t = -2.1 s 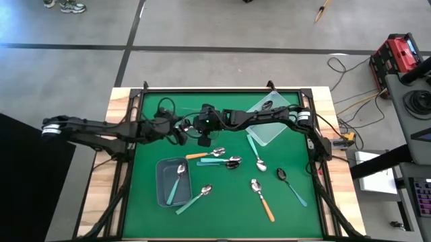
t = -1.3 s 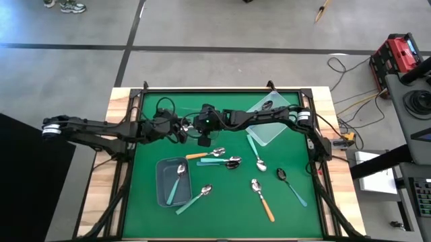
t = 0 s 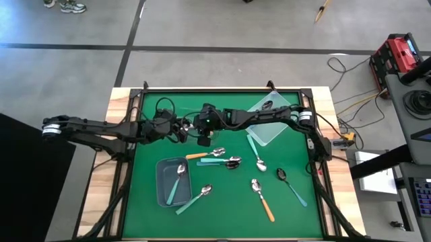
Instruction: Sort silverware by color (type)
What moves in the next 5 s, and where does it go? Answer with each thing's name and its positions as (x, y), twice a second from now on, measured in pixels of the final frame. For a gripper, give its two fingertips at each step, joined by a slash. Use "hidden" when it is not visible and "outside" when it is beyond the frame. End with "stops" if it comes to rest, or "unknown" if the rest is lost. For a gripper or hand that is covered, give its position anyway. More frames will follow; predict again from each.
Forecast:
robot's right gripper: (194, 127)/(195, 123) (196, 126)/(198, 120) (210, 122)/(212, 116) (217, 120)/(218, 114) (219, 121)/(220, 115) (220, 123)/(221, 117) (225, 136)/(227, 131) (232, 149)/(233, 146) (240, 160)/(241, 157) (251, 161)/(252, 159) (258, 163)/(262, 158)

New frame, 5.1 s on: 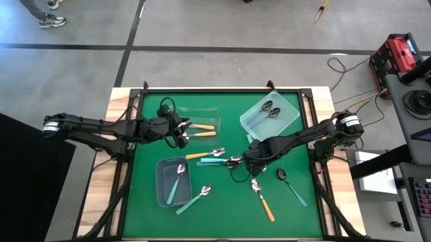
mint-handled silver spoon: (256, 153) (256, 153) (256, 153) (256, 153) (253, 154) (252, 152) (246, 153) (239, 156) (229, 157) (223, 156) (220, 156)
robot's left gripper: (190, 119)/(191, 122) (190, 119)/(191, 122) (190, 119)/(192, 121) (190, 118)/(192, 121) (190, 118)/(192, 121) (191, 118)/(193, 121) (204, 131)/(204, 134) (217, 142)/(218, 148) (227, 149)/(226, 160) (228, 152)/(226, 162) (227, 155)/(226, 159)
robot's right gripper: (260, 163)/(264, 158) (255, 160)/(260, 156) (255, 158)/(259, 155) (255, 159)/(258, 156) (255, 158)/(256, 158) (254, 156)/(255, 155) (249, 157)/(249, 157) (242, 161)/(242, 160) (238, 160)/(238, 160) (236, 160)/(236, 160) (235, 158)/(235, 158)

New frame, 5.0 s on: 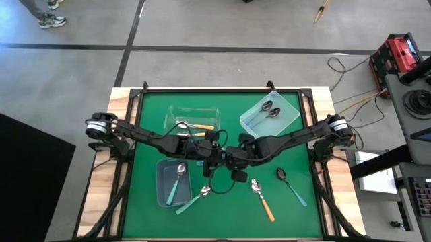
mint-handled silver spoon: (220, 156) (220, 156) (215, 155) (199, 167) (184, 176) (175, 181) stops
robot's left gripper: (227, 155)/(226, 159) (226, 154)/(226, 156) (216, 153)/(217, 155) (193, 168)/(194, 170) (175, 180)/(176, 182) (167, 184)/(168, 186) (167, 180)/(169, 182) stops
robot's right gripper: (235, 158)/(235, 158) (233, 159)/(234, 155) (235, 151)/(237, 142) (235, 140)/(237, 131) (236, 140)/(237, 131) (237, 141)/(238, 132) (238, 144)/(240, 136) stops

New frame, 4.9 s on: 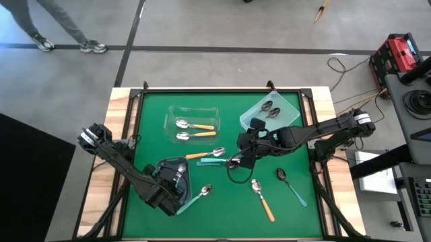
robot's left gripper: (168, 177)/(171, 179) (168, 177)/(171, 179) (175, 175)/(178, 178) (185, 162)/(185, 163) (192, 163)/(192, 163) (190, 154)/(190, 154) (183, 146)/(183, 146) (183, 141)/(183, 141) (183, 138)/(183, 138) (181, 132)/(181, 132) (181, 129)/(181, 129)
robot's right gripper: (238, 145)/(240, 137) (238, 145)/(240, 137) (238, 146)/(241, 138) (242, 156)/(243, 149) (241, 155)/(243, 147) (240, 148)/(243, 141) (244, 151)/(248, 145) (242, 142)/(246, 137) (245, 139)/(249, 134) (261, 167)/(266, 162) (286, 184)/(291, 179)

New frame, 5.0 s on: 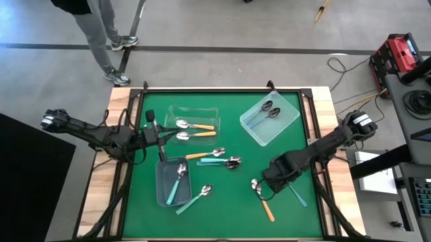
blue-handled dark spoon: (291, 187) (291, 187) (290, 188) (282, 186) (275, 184) (269, 182) (269, 182) (269, 182) (267, 176) (254, 143) (242, 123)
robot's left gripper: (181, 129)/(181, 129) (181, 128)/(181, 128) (181, 128)/(181, 128) (185, 131)/(185, 131) (196, 137)/(196, 139) (201, 131)/(202, 135) (198, 116)/(200, 121) (197, 107)/(199, 111) (201, 107)/(202, 112) (205, 120)/(205, 126) (220, 125)/(220, 132)
robot's right gripper: (286, 184)/(291, 179) (285, 186)/(290, 182) (283, 184)/(284, 183) (274, 179)/(274, 179) (265, 163)/(265, 163) (271, 164)/(273, 163) (263, 177)/(272, 176) (266, 179)/(271, 178) (268, 172)/(268, 172) (253, 134)/(253, 134) (237, 120)/(237, 120)

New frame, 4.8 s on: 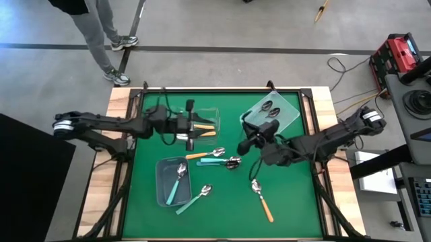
blue-handled dark spoon: (245, 125) (238, 120) (237, 118) (235, 119) (235, 124) (235, 130) (236, 135) (235, 137) (232, 140) (226, 140) (228, 131)
robot's left gripper: (214, 123)/(214, 128) (227, 121)/(228, 132) (237, 118)/(239, 128) (237, 120)/(238, 122) (237, 120)/(237, 120) (238, 127)/(238, 127) (234, 132)/(234, 132) (233, 134)/(233, 134) (232, 138)/(232, 138) (232, 138)/(232, 139) (219, 120)/(219, 129)
robot's right gripper: (243, 123)/(243, 123) (236, 116)/(236, 116) (235, 116)/(235, 116) (233, 116)/(233, 116) (231, 117)/(233, 116) (230, 119)/(231, 118) (228, 123)/(228, 122) (227, 125)/(227, 125) (222, 133)/(226, 127) (222, 131)/(222, 131) (228, 124)/(228, 124)

